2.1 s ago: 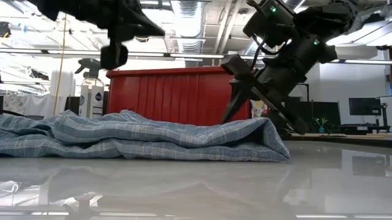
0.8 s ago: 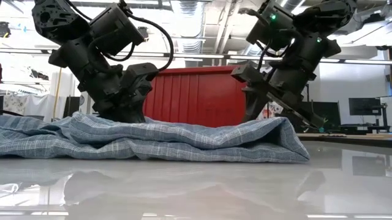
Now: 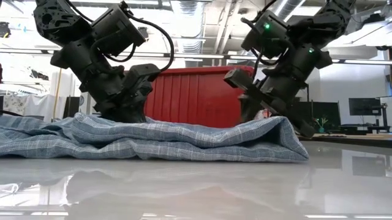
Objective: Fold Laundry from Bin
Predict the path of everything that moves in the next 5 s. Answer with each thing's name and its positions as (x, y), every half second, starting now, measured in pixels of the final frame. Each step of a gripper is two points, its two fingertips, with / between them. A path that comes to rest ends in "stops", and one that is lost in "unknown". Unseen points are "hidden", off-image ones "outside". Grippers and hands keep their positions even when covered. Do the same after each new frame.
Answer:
blue plaid garment: (150, 141) (168, 141) (208, 139) (239, 130) (239, 130) (242, 131) (269, 127) (269, 127) (271, 126) (273, 122) (262, 117)
robot's left gripper: (145, 150)/(145, 150) (161, 132)/(161, 132) (171, 61)/(171, 61) (163, 58)/(163, 58) (191, 109)/(191, 109) (207, 144)/(207, 144) (246, 110)/(246, 110) (262, 90)/(262, 90) (258, 140)/(258, 140) (242, 90)/(242, 90) (165, 109)/(165, 109)
robot's right gripper: (239, 152)/(252, 161) (267, 150)/(270, 151) (327, 130)/(330, 131) (304, 87)/(307, 88) (308, 88)/(310, 90) (316, 87)/(318, 88) (336, 73)/(338, 74) (332, 75)/(335, 77) (331, 73)/(334, 74) (325, 67)/(327, 69) (294, 48)/(296, 50)

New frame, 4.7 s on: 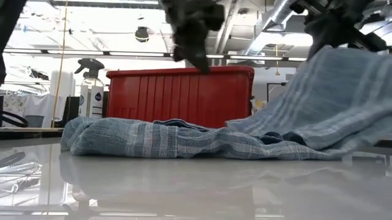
blue plaid garment: (273, 120) (255, 115) (233, 111) (212, 113) (192, 117) (187, 119) (191, 118) (207, 118) (207, 117) (196, 116) (182, 120)
robot's left gripper: (206, 72)/(206, 72) (140, 136)/(140, 136) (140, 145)/(140, 145) (123, 111)/(123, 111) (100, 70)/(100, 70) (77, 116)/(77, 116) (87, 146)/(87, 146) (126, 149)/(126, 149) (144, 136)/(144, 136) (125, 81)/(125, 81) (127, 81)/(127, 81)
robot's right gripper: (313, 59)/(315, 60) (276, 46)/(278, 48) (227, 49)/(229, 51) (194, 54)/(196, 56) (182, 48)/(184, 50) (181, 44)/(182, 47) (182, 45)/(184, 47) (186, 48)/(188, 51) (187, 49)/(189, 52) (182, 46)/(184, 49) (174, 34)/(187, 57)

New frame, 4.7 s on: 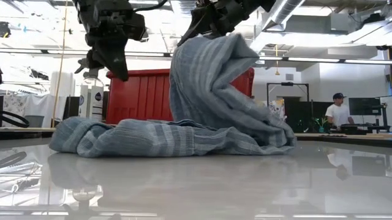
blue plaid garment: (188, 116) (179, 122) (169, 128) (167, 129) (167, 129) (190, 129) (219, 129) (248, 129) (257, 128) stops
robot's left gripper: (126, 79)/(126, 79) (125, 82)/(125, 82) (128, 67)/(128, 67) (153, 87)/(152, 86) (147, 126)/(145, 122) (152, 136)/(149, 132) (175, 137)/(177, 132) (230, 142)/(236, 135) (230, 82)/(232, 79) (209, 60)/(209, 59) (234, 92)/(234, 92)
robot's right gripper: (177, 40)/(182, 49) (172, 33)/(185, 59) (186, 52)/(200, 74) (211, 78)/(227, 92) (270, 71)/(289, 85) (295, 59)/(318, 75) (325, 17)/(354, 42) outside/(339, 19) outside outside outside

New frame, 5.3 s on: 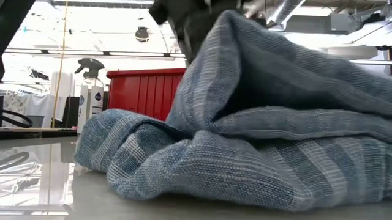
blue plaid garment: (258, 128) (314, 132) (322, 132) (322, 131) (322, 131) (322, 131) (326, 131) stops
robot's left gripper: (243, 126)/(243, 126) (295, 151)/(295, 151) (284, 76)/(284, 76) outside outside outside outside outside outside outside outside
robot's right gripper: outside outside outside (293, 56)/(293, 57) (276, 123)/(276, 123) (278, 149)/(278, 149) (284, 131)/(284, 131) (235, 67)/(235, 68) (202, 50)/(207, 48) (196, 66)/(199, 64) (194, 66)/(198, 64)

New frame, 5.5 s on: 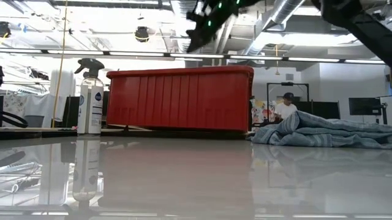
robot's left gripper: outside outside outside outside (144, 56)/(144, 56) (134, 76)/(134, 76) (150, 75)/(150, 75) (151, 56)/(151, 56) (137, 65)/(137, 65) (119, 73)/(119, 73) (131, 66)/(131, 66)
robot's right gripper: (188, 52)/(189, 52) (203, 82)/(203, 82) (231, 86)/(231, 86) (239, 43)/(239, 43) outside outside outside outside outside outside outside

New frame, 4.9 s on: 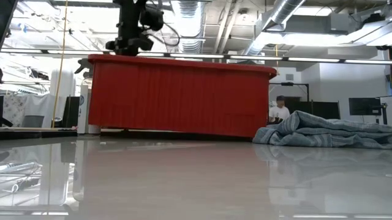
dark denim jeans: hidden hidden hidden hidden (209, 49) (257, 35) (301, 69) (290, 82) (256, 105) (250, 115) (250, 116)
robot's left gripper: (126, 72)/(126, 72) (143, 17)/(144, 16) (143, 8)/(148, 0) (141, 10)/(148, 4) (140, 11)/(148, 5) (144, 8)/(151, 4) (147, 7)/(153, 2) outside outside (254, 33)/(258, 27) (281, 40)/(285, 31)
robot's right gripper: outside (219, 21)/(220, 22) (206, 84)/(211, 84) (215, 98)/(216, 97) (219, 17)/(219, 17) outside outside outside outside outside outside

